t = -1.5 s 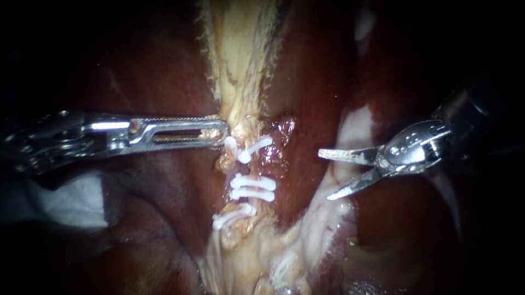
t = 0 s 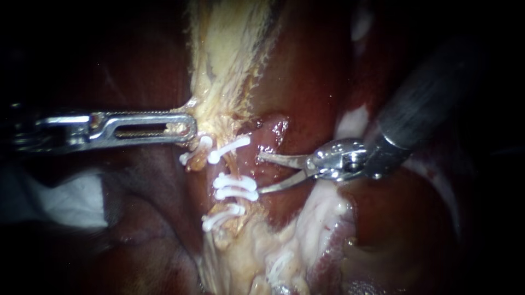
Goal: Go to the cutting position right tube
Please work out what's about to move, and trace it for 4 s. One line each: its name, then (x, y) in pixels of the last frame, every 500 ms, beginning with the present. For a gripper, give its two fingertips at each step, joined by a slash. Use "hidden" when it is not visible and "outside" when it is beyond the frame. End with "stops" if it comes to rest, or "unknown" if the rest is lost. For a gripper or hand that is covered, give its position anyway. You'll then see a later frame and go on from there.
right gripper: (260, 156)/(257, 192) (250, 156)/(246, 191) (240, 157)/(235, 189) (231, 158)/(225, 189) (226, 160)/(218, 192) (215, 163)/(214, 196) (201, 162)/(204, 191) stops

